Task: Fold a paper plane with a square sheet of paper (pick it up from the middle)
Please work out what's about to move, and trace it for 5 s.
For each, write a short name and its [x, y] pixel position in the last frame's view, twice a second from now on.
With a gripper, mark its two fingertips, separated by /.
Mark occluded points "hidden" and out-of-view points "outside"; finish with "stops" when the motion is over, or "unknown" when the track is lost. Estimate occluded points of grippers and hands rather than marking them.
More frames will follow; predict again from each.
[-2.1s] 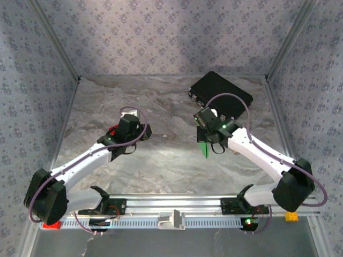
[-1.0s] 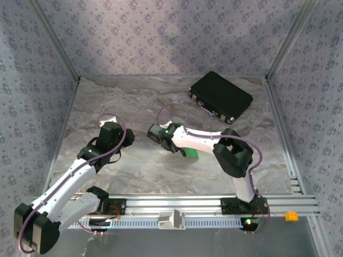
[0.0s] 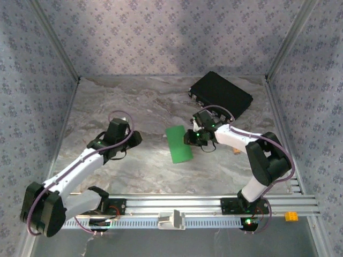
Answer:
robot's left gripper: [133, 140]/[139, 137] [144, 140]/[149, 138] [150, 142]/[155, 140] [163, 149]/[167, 147] [166, 154]/[170, 152] [168, 154]/[171, 152] [170, 151]/[171, 151] [171, 146]/[171, 146] stops
robot's right gripper: [185, 142]/[189, 142] [183, 144]/[185, 144] [182, 150]/[183, 151] [184, 148]/[185, 149] [186, 152]/[187, 153] [186, 152]/[187, 153] [185, 150]/[188, 152] [177, 153]/[183, 150] [172, 164]/[177, 155] [172, 162]/[177, 154] [174, 158]/[176, 155]

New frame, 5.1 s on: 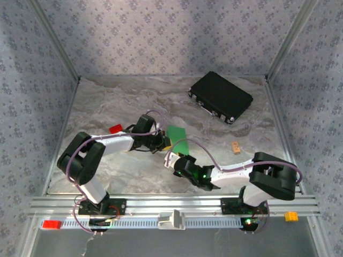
robot's left gripper: [172, 146]/[172, 146] [172, 146]/[172, 146] [170, 147]/[172, 146] [158, 136]/[164, 132] [168, 129]/[170, 128] [175, 139]/[176, 139] stops
robot's right gripper: [175, 159]/[177, 155] [176, 158]/[178, 156] [178, 157]/[178, 156] [176, 156]/[176, 156] [172, 157]/[172, 157] [173, 157]/[173, 157] [177, 153]/[177, 153] [179, 153]/[180, 153] stops

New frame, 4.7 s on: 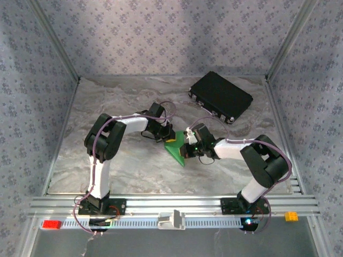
robot's left gripper: [175, 140]/[175, 140] [175, 140]/[175, 140] [175, 140]/[175, 140] [174, 139]/[177, 138] [174, 132]/[174, 132] [175, 148]/[175, 148] [175, 148]/[175, 148] [174, 151]/[174, 151] stops
robot's right gripper: [180, 152]/[180, 152] [180, 152]/[181, 152] [181, 153]/[181, 153] [181, 152]/[181, 152] [181, 152]/[181, 152] [181, 152]/[181, 152] [181, 152]/[181, 152] [181, 152]/[181, 152] [181, 150]/[184, 150] [176, 154]/[177, 154] [175, 158]/[175, 158]

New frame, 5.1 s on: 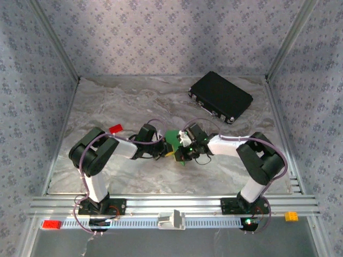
robot's left gripper: [174, 151]/[174, 151] [174, 151]/[174, 151] [174, 151]/[174, 151] [174, 151]/[174, 151] [174, 152]/[174, 152] [174, 152]/[174, 152] [173, 150]/[173, 149] [174, 149]/[174, 149] [168, 147]/[168, 146] [163, 143]/[163, 142] [171, 149]/[171, 149]
robot's right gripper: [175, 159]/[176, 159] [177, 161]/[179, 161] [176, 162]/[177, 162] [178, 163]/[180, 163] [184, 166]/[186, 166] [176, 153]/[177, 153] [180, 159]/[180, 159] stops

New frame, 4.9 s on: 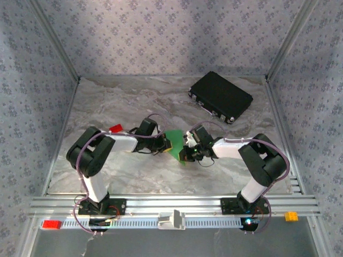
robot's left gripper: [172, 148]/[172, 147] [171, 149]/[171, 149] [170, 149]/[170, 149] [170, 149]/[170, 149] [170, 149]/[170, 149] [170, 149]/[170, 149] [170, 149]/[170, 149] [170, 149]/[170, 149] [170, 149]/[170, 149] [166, 151]/[168, 150] [163, 146]/[166, 144]
robot's right gripper: [180, 158]/[180, 158] [172, 153]/[172, 153] [173, 155]/[173, 155] [181, 158]/[181, 158] [179, 161]/[180, 161] [183, 163]/[184, 163] [178, 155]/[178, 155] [180, 164]/[181, 164] [184, 162]/[186, 162] [182, 154]/[187, 154] [185, 150]/[190, 151]

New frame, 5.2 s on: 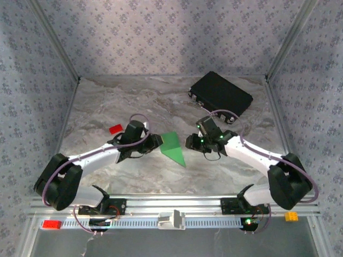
robot's left gripper: [159, 144]/[163, 142] [156, 144]/[159, 142] [154, 146]/[159, 142] [155, 144]/[159, 141] [156, 147]/[160, 143] [160, 144]/[165, 138] [160, 144]/[166, 138] [163, 143]/[167, 139] [168, 138]/[168, 138] stops
robot's right gripper: [188, 144]/[194, 146] [190, 145]/[196, 146] [182, 146]/[188, 148] [179, 150]/[183, 151] [179, 150]/[181, 150] [182, 150]/[182, 151] [183, 149]/[183, 149] [183, 149]/[184, 149] [184, 146]/[188, 147] [182, 149]/[190, 147] [176, 162]/[181, 155]

